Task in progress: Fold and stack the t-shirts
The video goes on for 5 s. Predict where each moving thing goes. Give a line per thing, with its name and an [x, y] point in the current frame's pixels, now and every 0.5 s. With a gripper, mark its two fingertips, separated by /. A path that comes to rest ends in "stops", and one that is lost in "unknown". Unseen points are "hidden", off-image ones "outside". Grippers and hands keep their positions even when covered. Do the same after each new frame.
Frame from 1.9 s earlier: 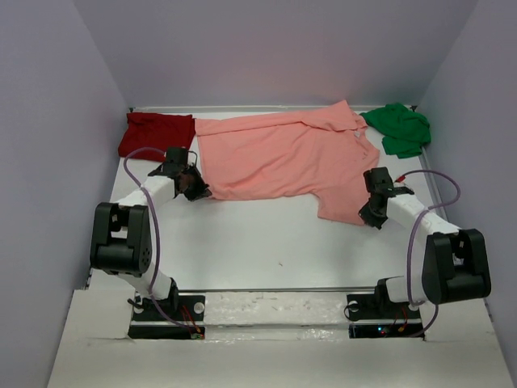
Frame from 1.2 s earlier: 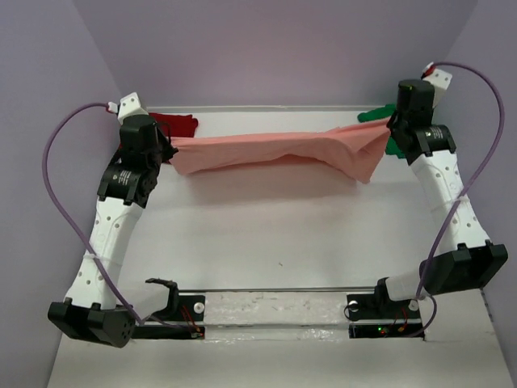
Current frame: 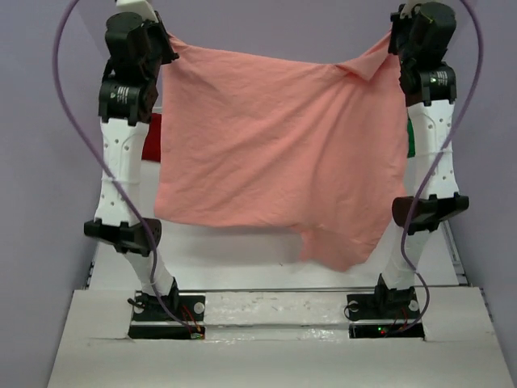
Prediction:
pink t-shirt: [288, 145] [288, 89] [303, 112] [296, 127] [280, 94] [283, 87] [284, 140] [284, 194] [289, 185] [287, 181] [287, 180]
robot's left gripper: [164, 34]/[164, 34] [152, 49]/[152, 49] [96, 68]/[96, 68] [139, 45]/[139, 45] [150, 44]/[150, 44] [144, 53]/[144, 53] [95, 79]/[95, 79] [176, 94]/[176, 94] [190, 129]/[190, 129] [199, 136]/[199, 136] [196, 127]/[196, 127]
robot's right gripper: [405, 22]/[405, 22] [432, 15]/[432, 15] outside [451, 6]/[451, 6] [407, 22]/[407, 22] [438, 21]/[438, 21] [490, 23]/[490, 23] [385, 34]/[385, 34] [360, 93]/[360, 93] [356, 109]/[356, 109] [358, 108]/[358, 108]

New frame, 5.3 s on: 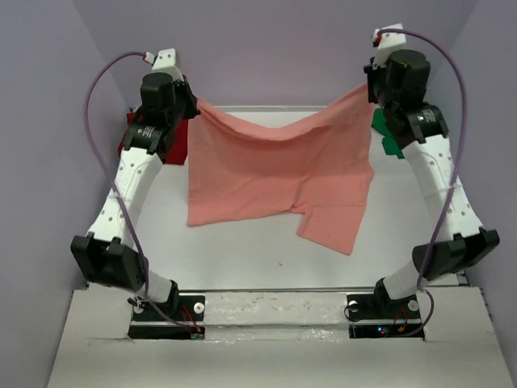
pink t-shirt: [287, 170] [323, 137] [308, 177] [292, 217] [283, 224] [279, 207] [278, 209] [277, 211] [276, 213] [276, 215] [276, 218]
robot's left gripper: [194, 97]/[194, 97] [91, 91]/[91, 91] [126, 81]/[126, 81] [202, 169]/[202, 169] [200, 152]/[200, 152] [180, 146]/[180, 146] [182, 148]/[182, 148] [173, 153]/[173, 153] [175, 156]/[175, 156] [174, 165]/[174, 165] [172, 171]/[172, 171]
robot's right gripper: [378, 77]/[378, 77] outside [473, 46]/[473, 46] [358, 121]/[358, 121] [353, 123]/[353, 123] [346, 107]/[346, 107] [344, 121]/[344, 121] [354, 134]/[354, 134] [353, 133]/[353, 133] [350, 143]/[350, 143] [349, 152]/[349, 152]

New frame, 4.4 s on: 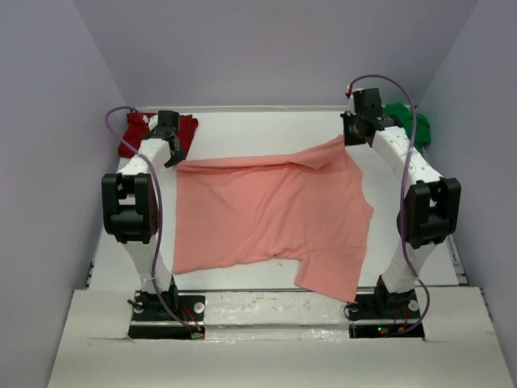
robot's left gripper: [174, 163]/[174, 163] [172, 170]/[172, 170] [174, 177]/[174, 177] [174, 180]/[174, 180] [175, 183]/[176, 182] [169, 190]/[185, 181] [175, 173]/[192, 166] [198, 167]/[198, 167] [212, 174]/[212, 174] [219, 182]/[219, 182] [222, 179]/[222, 179]
robot's right gripper: [350, 140]/[350, 140] [350, 150]/[350, 150] [349, 165]/[349, 165] [355, 170]/[355, 170] [355, 176]/[355, 176] [350, 194]/[355, 194] [348, 193]/[361, 194] [340, 168]/[340, 168] [333, 166]/[333, 166] [334, 173]/[334, 173] [333, 179]/[333, 179]

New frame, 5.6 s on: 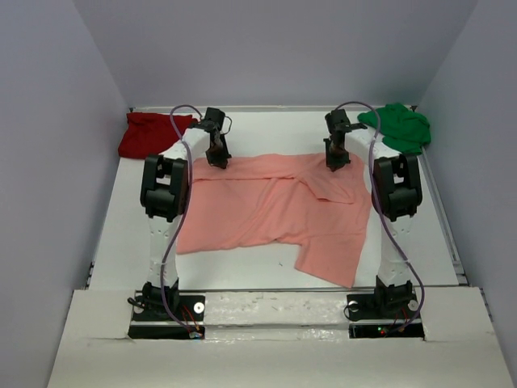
pink t-shirt: [279, 208] [280, 195] [280, 190] stops
robot's left gripper: [225, 167]/[225, 167] [228, 155]/[228, 155] [229, 149]/[229, 149] [222, 144]/[228, 143] [191, 124]/[216, 116] [201, 217]/[217, 205] [183, 222]/[198, 208] [178, 218]/[194, 205] [180, 218]/[197, 205] stops
robot's right gripper: [335, 169]/[335, 169] [338, 159]/[338, 159] [338, 156]/[338, 156] [342, 148]/[342, 148] [351, 135]/[375, 138] [350, 208]/[367, 215] [342, 250]/[355, 257] [334, 267]/[347, 273] [337, 260]/[347, 265] [341, 261]/[348, 265] [342, 264]/[345, 266]

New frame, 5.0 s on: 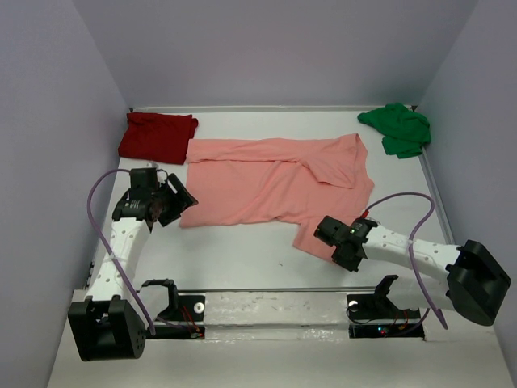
robot's right gripper: [342, 264]/[344, 265] [338, 258]/[344, 262] [339, 265]/[345, 269] [339, 262]/[344, 265] [342, 262]/[346, 265] [333, 262]/[345, 269] [339, 257]/[349, 266] [341, 265]/[350, 275] [341, 263]/[349, 271] [341, 257]/[348, 264] [340, 259]/[347, 266]

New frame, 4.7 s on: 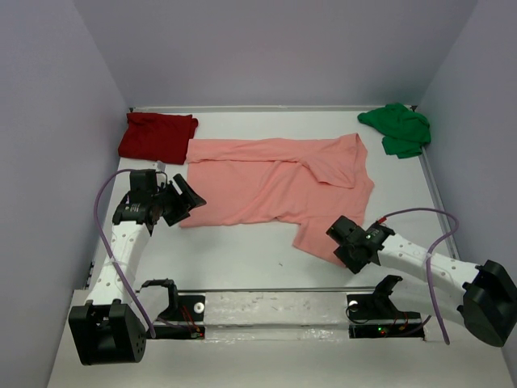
robot's left gripper: [189, 213]/[204, 202] [190, 214]/[205, 202] [192, 217]/[206, 205] [193, 217]/[207, 205] [194, 217]/[209, 205] [194, 217]/[209, 206] [194, 218]/[208, 206] [188, 220]/[203, 208] [183, 228]/[200, 215] [180, 234]/[195, 223] [178, 229]/[191, 219]
robot's right gripper: [340, 257]/[347, 265] [340, 261]/[347, 267] [342, 263]/[346, 267] [344, 265]/[350, 270] [341, 263]/[346, 268] [346, 263]/[346, 263] [345, 264]/[345, 264] [345, 248]/[345, 248] [344, 239]/[344, 239] [345, 234]/[345, 234] [346, 234]/[346, 234]

